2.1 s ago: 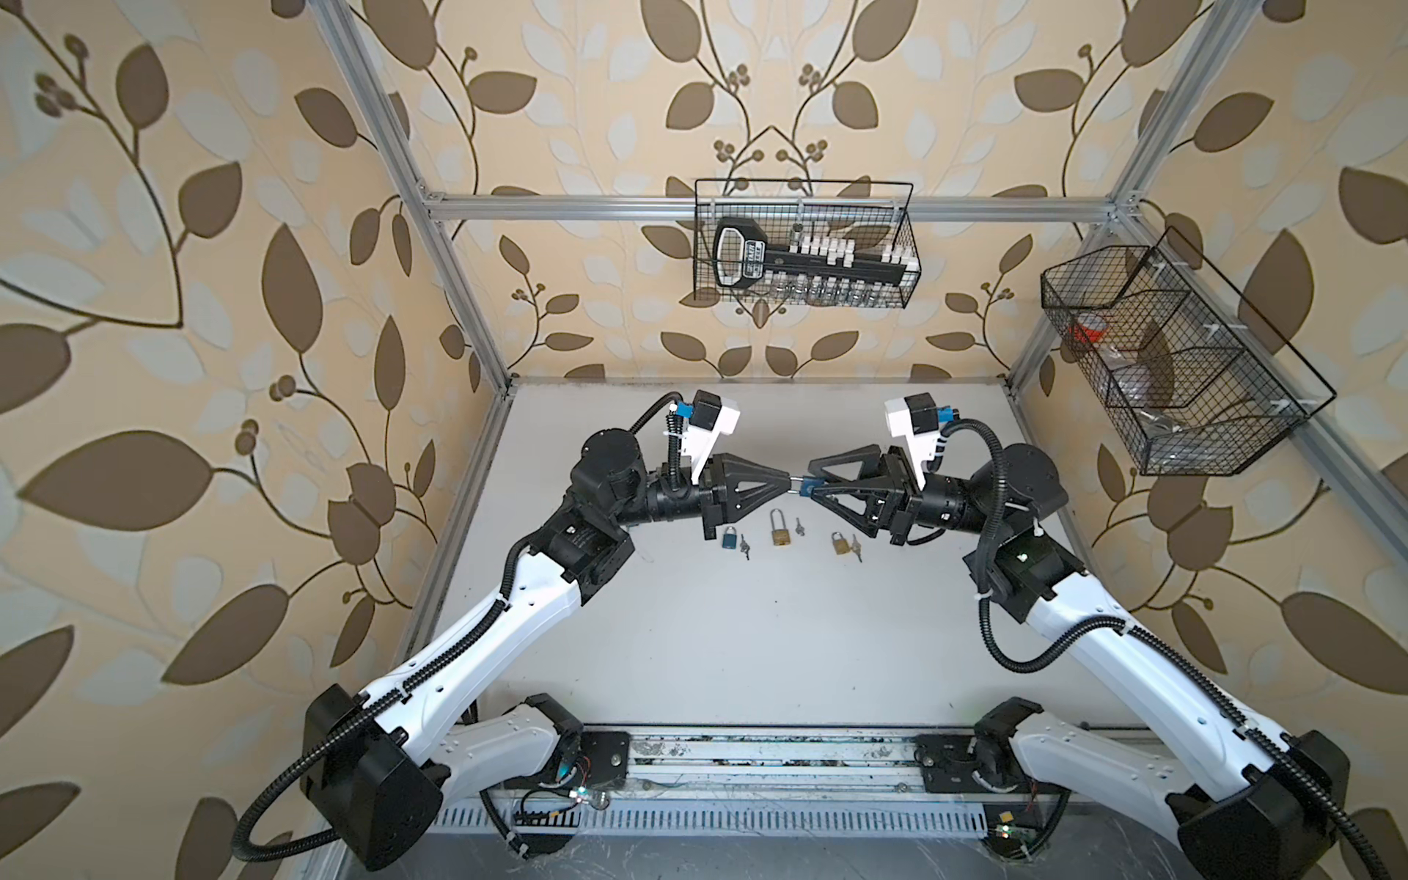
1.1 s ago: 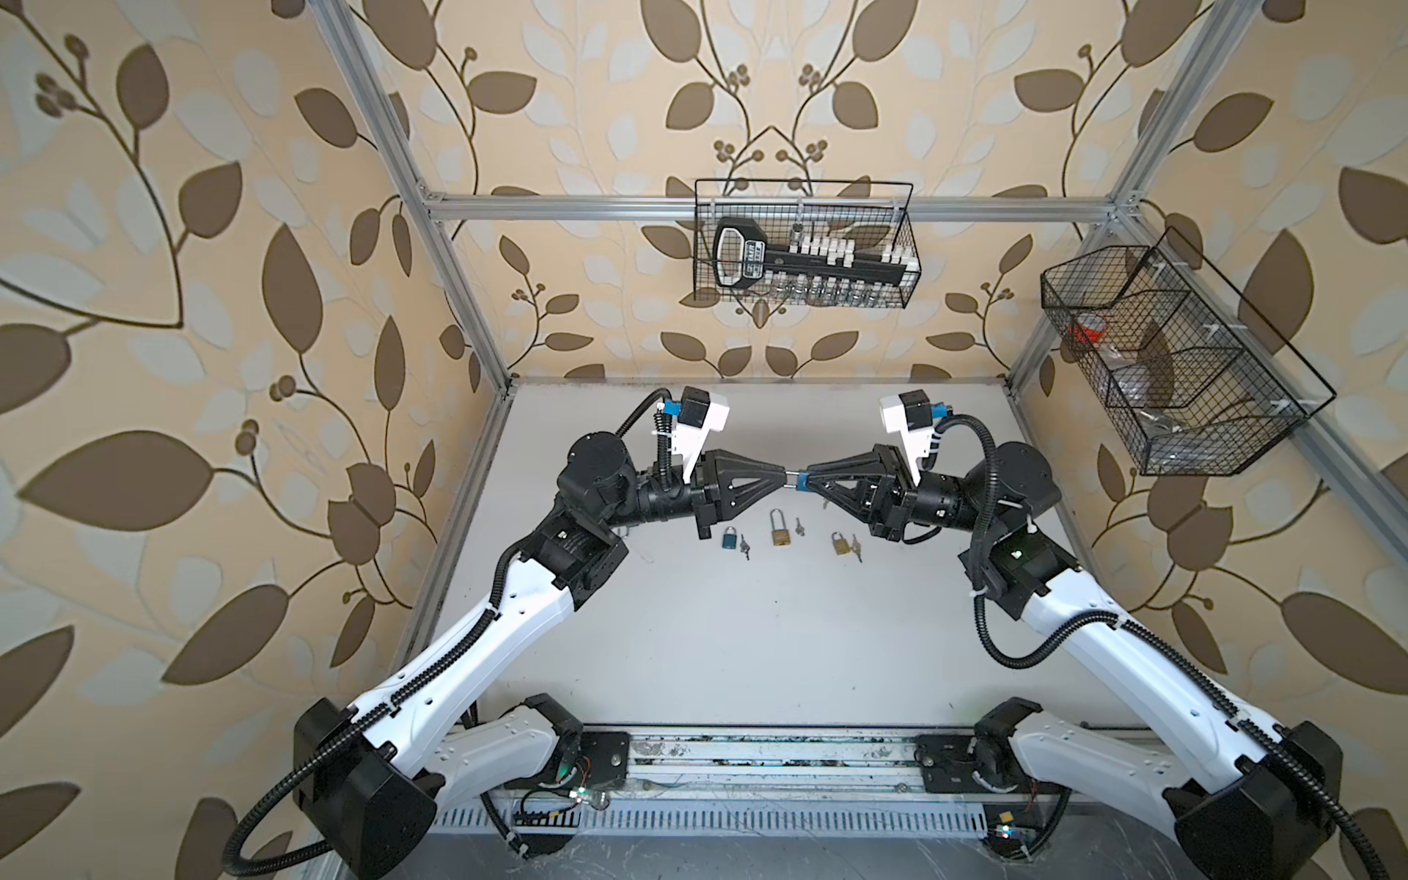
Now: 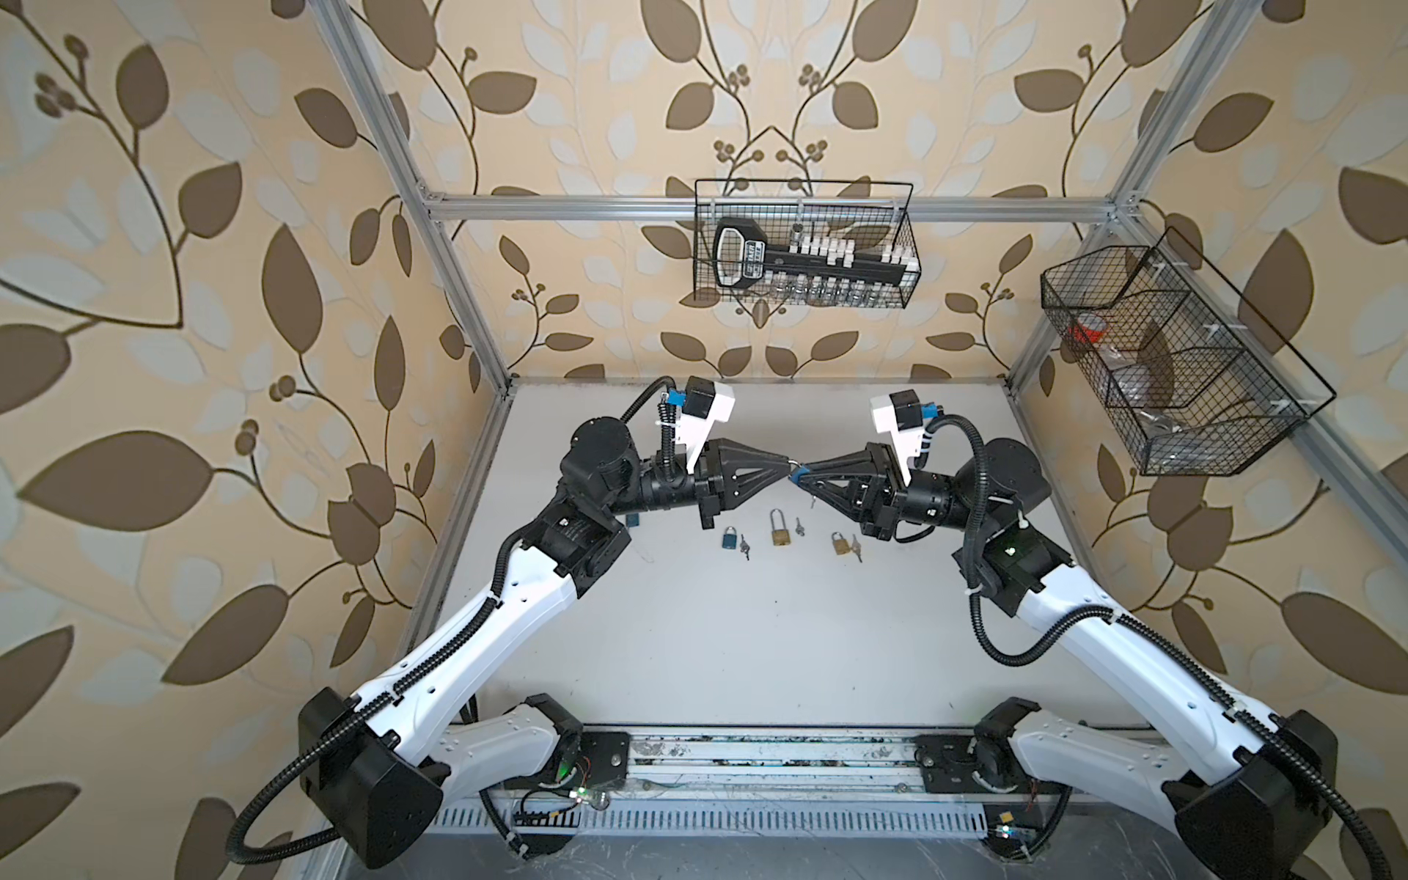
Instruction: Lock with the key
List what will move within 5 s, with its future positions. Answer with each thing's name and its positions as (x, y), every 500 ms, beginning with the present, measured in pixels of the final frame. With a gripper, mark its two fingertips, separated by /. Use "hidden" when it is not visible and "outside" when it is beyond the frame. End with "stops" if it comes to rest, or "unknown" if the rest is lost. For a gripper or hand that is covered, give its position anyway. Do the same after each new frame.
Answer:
small blue padlock: (799, 473) (801, 482) (804, 492) (804, 495) (801, 489) (799, 488) (780, 477) (741, 477) (712, 519) (681, 541) (679, 546)
small keys on ring: hidden hidden hidden hidden (818, 499) (816, 504) (815, 504) (821, 506) (826, 516) (810, 535) (807, 542)
robot's left gripper: (793, 469)/(793, 470) (788, 471)/(795, 491) (789, 475)/(795, 496) (795, 488)/(795, 489) (787, 483)/(787, 484) (786, 482)/(786, 483) (770, 466)/(770, 467) (733, 452)/(734, 453) (703, 534)/(704, 535) (683, 543)/(684, 543) (683, 545)/(683, 546)
robot's right gripper: (798, 478)/(798, 474) (811, 482)/(811, 478) (807, 502)/(806, 498) (806, 499)/(805, 495) (819, 498)/(819, 478) (816, 495)/(816, 489) (819, 495)/(819, 494) (827, 497)/(828, 496) (835, 510)/(836, 509) (812, 539)/(813, 539) (814, 542)/(815, 541)

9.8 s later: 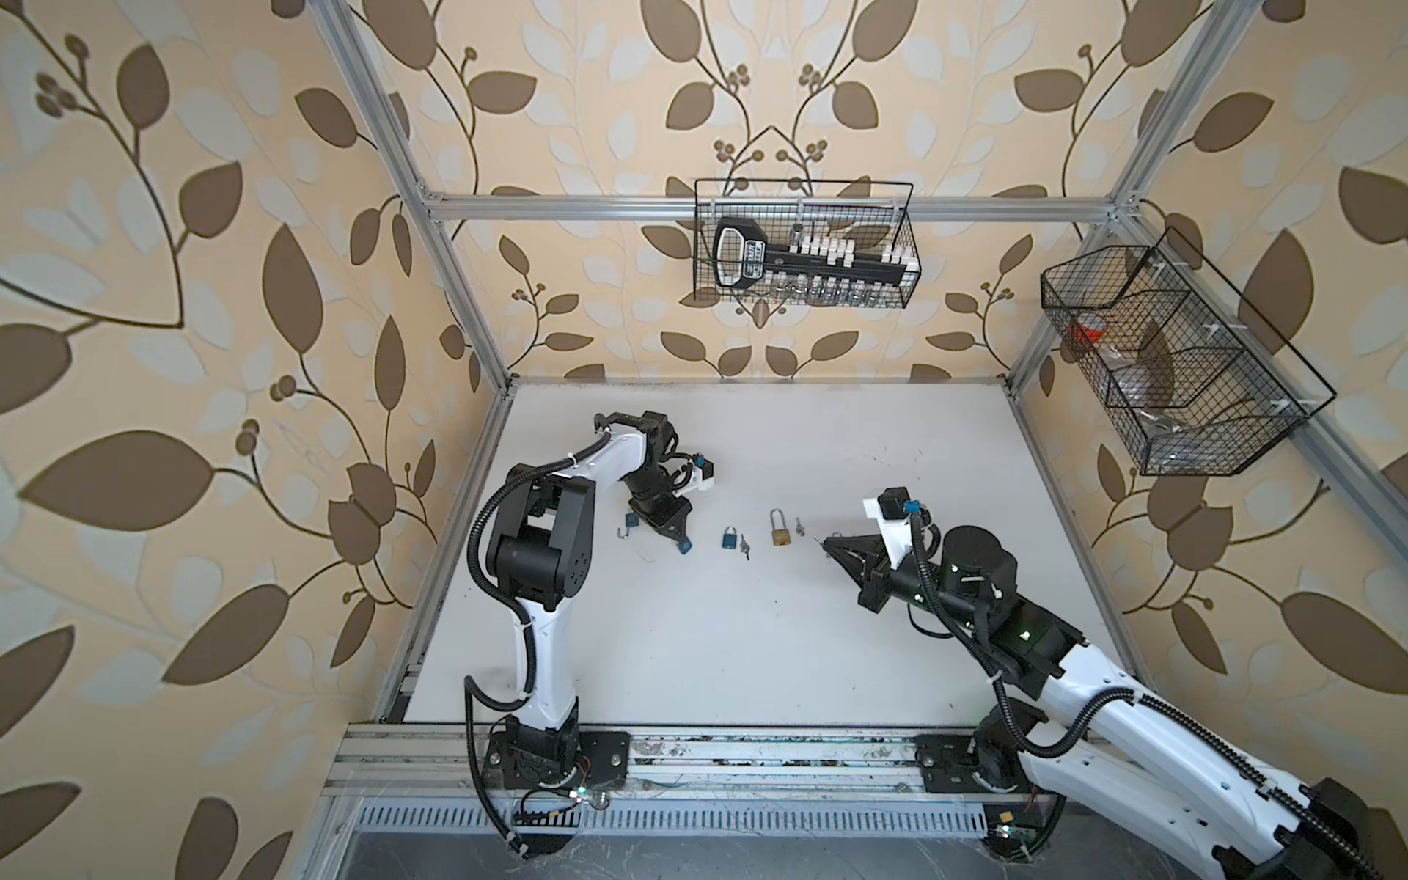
small keys on ring: (823, 546) hidden hidden hidden hidden (693, 546) stops
robot's left gripper: (680, 537)/(684, 540) (670, 520)/(681, 528) (647, 480)/(678, 485) (584, 544)/(628, 523) (572, 554)/(617, 529) (572, 568)/(621, 541) (588, 536)/(637, 519) (592, 518)/(633, 509) (612, 506)/(645, 499) (622, 516)/(648, 512) (627, 518)/(643, 516)
robot's right gripper: (825, 544)/(826, 543) (823, 546)/(825, 545) (743, 577)/(745, 576) (690, 541)/(691, 540) (690, 531)/(691, 530) (684, 530)/(699, 520) (710, 551)/(729, 535) (747, 559)/(786, 532) (762, 564)/(803, 539) stops

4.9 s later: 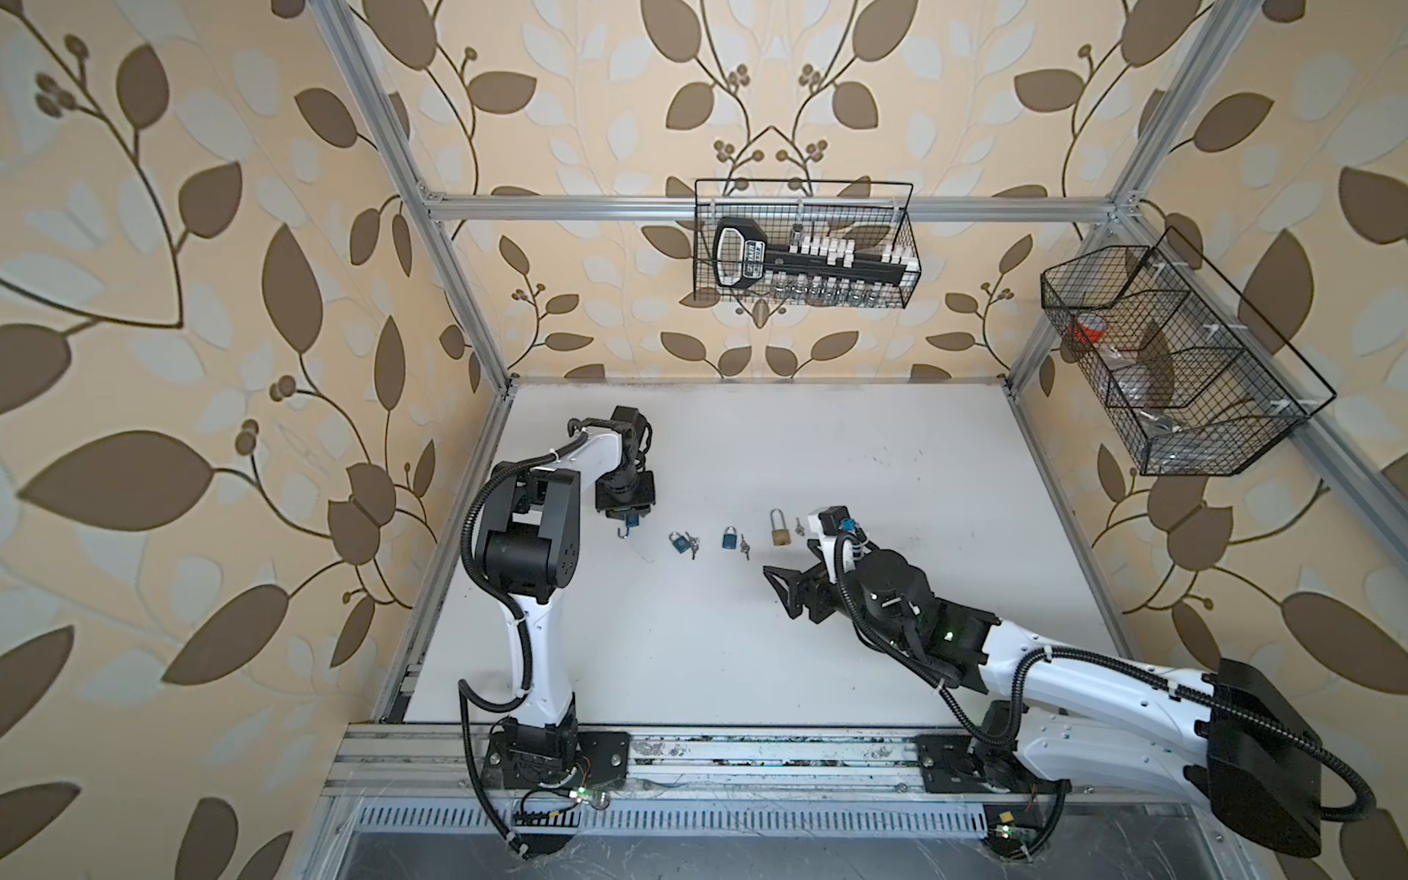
larger blue padlock: (629, 521) (640, 504) (649, 491) hidden hidden hidden hidden hidden hidden hidden hidden
robot's left gripper: (626, 517)/(644, 515) (630, 522)/(642, 521) (674, 459)/(686, 462) (743, 493)/(746, 506) (770, 508)/(769, 523) (772, 494)/(771, 509) (773, 496)/(772, 510) (774, 496)/(773, 510) (775, 495)/(773, 509) (782, 461)/(784, 513) (727, 419)/(759, 482)
robot's right gripper: (766, 569)/(808, 545) (769, 568)/(810, 544) (806, 521)/(849, 511) (828, 474)/(851, 465) (797, 510)/(811, 495) (782, 512)/(796, 500) (775, 508)/(788, 501) (771, 503)/(781, 498) (769, 500)/(774, 497) (777, 489)/(780, 488) (834, 463)/(836, 463)

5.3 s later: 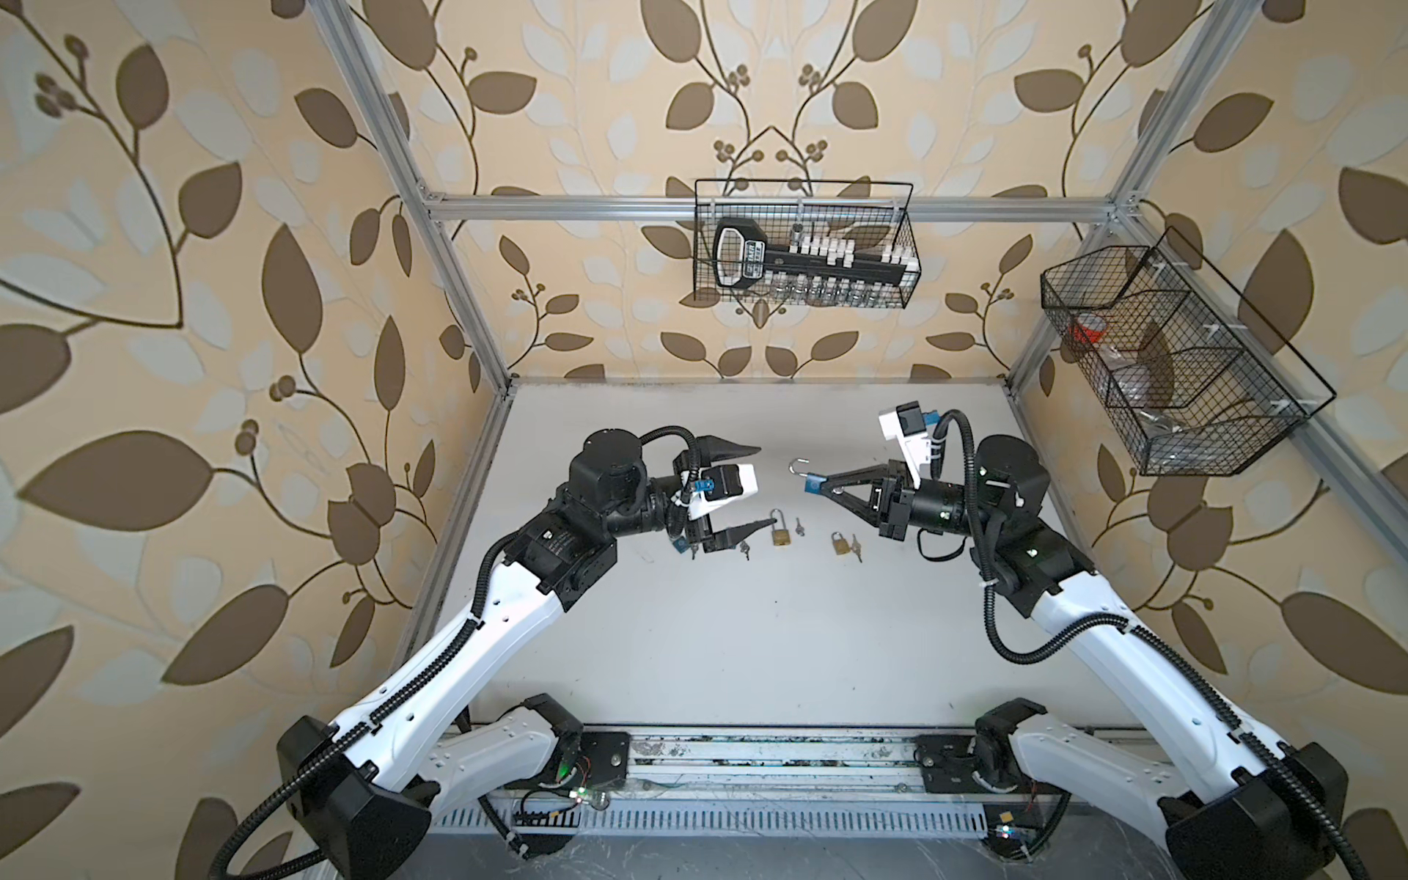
robot's left gripper: (759, 453)/(773, 517) (784, 482)/(783, 527) (788, 489)/(785, 532) (792, 494)/(789, 529) (784, 476)/(793, 514) (765, 492)/(785, 503) (757, 466)/(779, 495) (769, 476)/(784, 508) (781, 487)/(788, 508) (786, 502)/(787, 503) (793, 503)/(793, 504)

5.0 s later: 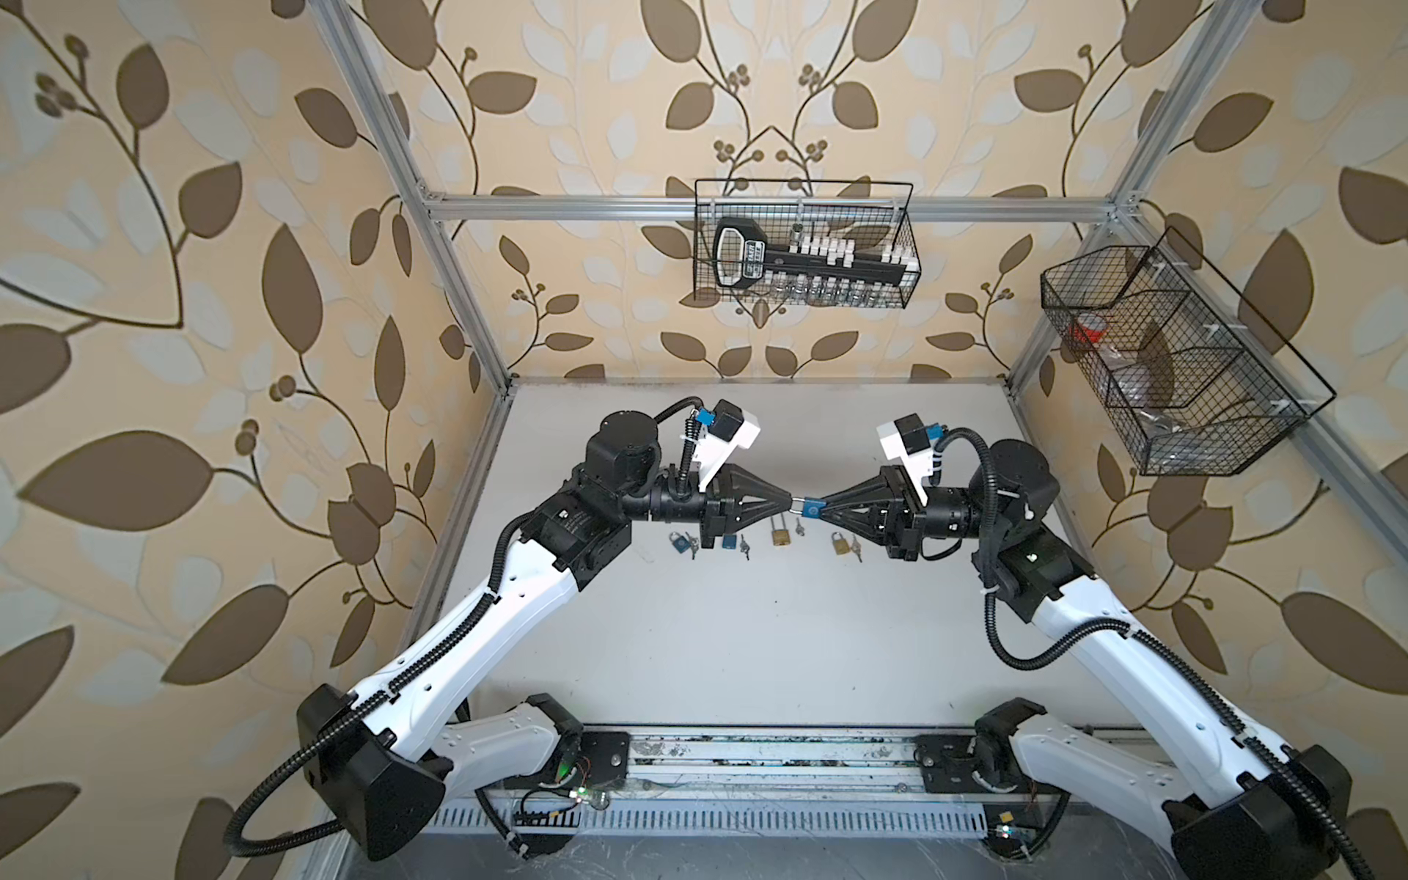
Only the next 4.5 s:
larger blue padlock: (805, 506) (803, 495) (803, 506) (803, 502) (803, 499) (803, 497) (803, 497) (733, 449) (669, 475) hidden
silver key: hidden hidden hidden hidden (827, 504) (827, 504) (827, 504) (827, 504) (779, 530) (766, 539)
robot's left gripper: (793, 503)/(793, 504) (792, 490)/(793, 492) (791, 473)/(797, 495) (796, 486)/(798, 496) (793, 490)/(793, 491) (793, 491)/(793, 492) (792, 491)/(793, 492) (722, 446)/(722, 447) (662, 473)/(663, 474) (639, 542)/(640, 543)
robot's right gripper: (820, 511)/(819, 507) (817, 502)/(816, 498) (819, 510)/(818, 505) (822, 505)/(821, 501) (828, 518)/(827, 490) (826, 508)/(826, 495) (829, 501)/(829, 499) (834, 504)/(834, 502) (784, 530)/(785, 529) (757, 553)/(757, 551)

